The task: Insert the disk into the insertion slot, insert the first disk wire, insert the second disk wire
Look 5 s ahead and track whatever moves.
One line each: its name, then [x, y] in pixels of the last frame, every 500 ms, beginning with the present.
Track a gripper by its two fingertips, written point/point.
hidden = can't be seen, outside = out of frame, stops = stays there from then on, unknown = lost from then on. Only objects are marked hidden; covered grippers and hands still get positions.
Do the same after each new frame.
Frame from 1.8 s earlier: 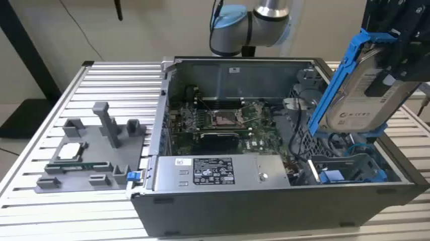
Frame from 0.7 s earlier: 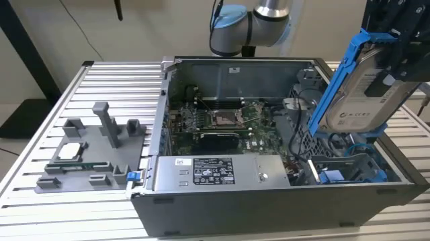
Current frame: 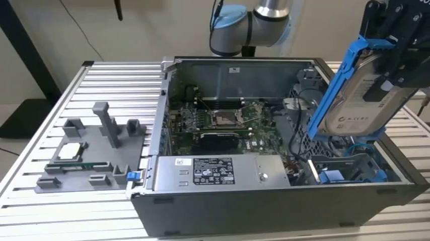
hard disk in blue caddy: [370, 93] [369, 97] [368, 100] [368, 100] [367, 101] [366, 103] [365, 104] [364, 106] [363, 110] [363, 114] [365, 118]
gripper: [366, 94]/[366, 94] [365, 98]/[365, 98] [365, 101]/[365, 101] [365, 101]/[365, 101] [365, 102]/[365, 102] [364, 104]/[364, 104] [362, 106]/[362, 106] [362, 106]/[362, 106] [360, 110]/[360, 110] [362, 115]/[362, 115] [365, 119]/[365, 119]

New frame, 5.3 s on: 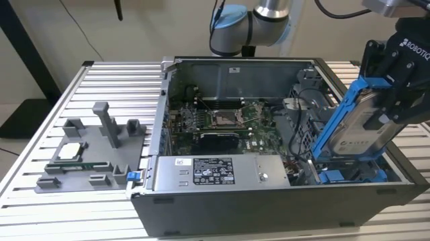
hard disk in blue caddy: [367, 122] [367, 126] [368, 129] [366, 132] [365, 134] [364, 136] [361, 139] [359, 142] [357, 144] [356, 145] [354, 147]
gripper: [366, 122]/[366, 122] [367, 126]/[367, 126] [367, 128]/[367, 128] [366, 130]/[366, 130] [365, 132]/[365, 132] [364, 134]/[364, 134] [362, 137]/[362, 137] [359, 140]/[359, 140] [356, 144]/[356, 144] [354, 147]/[354, 147] [354, 147]/[354, 147]

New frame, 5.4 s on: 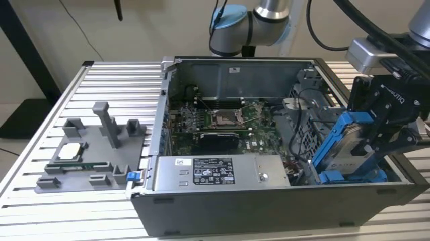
hard disk in blue caddy: [353, 148] [348, 155] [339, 167] [331, 178] stops
gripper: [354, 147]/[354, 147] [345, 123]/[374, 164] [345, 123]/[374, 164] [348, 119]/[377, 161] [348, 115]/[378, 155] [346, 110]/[375, 149] [343, 106]/[371, 144] [341, 104]/[367, 142] [338, 105]/[364, 143] stops

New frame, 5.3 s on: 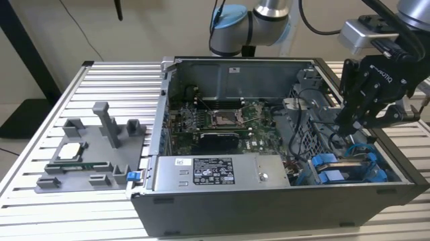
gripper: [336, 104]/[363, 142] [336, 102]/[364, 140] [336, 101]/[363, 139] [336, 102]/[364, 140] [336, 102]/[365, 141] [336, 104]/[364, 142] [338, 110]/[358, 138] [345, 126]/[345, 126] stops

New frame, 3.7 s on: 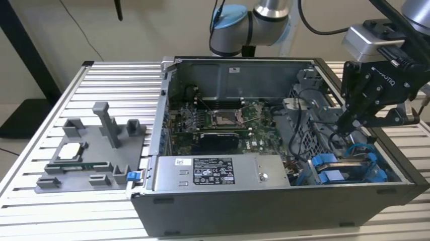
black disk cable: [324, 123] [324, 124] [325, 124] [326, 124] [327, 125] [330, 127] stops
gripper: [345, 126]/[345, 126] [345, 127]/[345, 127] [345, 128]/[345, 128] [347, 130]/[347, 130] [350, 132]/[350, 132] [354, 136]/[354, 136] [356, 138]/[356, 138] stops

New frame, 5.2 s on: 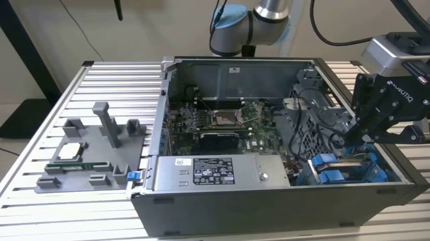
black disk cable: [329, 130] [330, 130] [330, 130] [330, 130] [330, 130] [333, 130] [336, 130] [339, 130] stops
gripper: [353, 140]/[353, 140] [353, 140]/[353, 140] [355, 141]/[355, 141] [353, 141]/[353, 141] [353, 143]/[353, 143] [353, 144]/[353, 144] [356, 144]/[356, 144] [363, 147]/[363, 147] stops

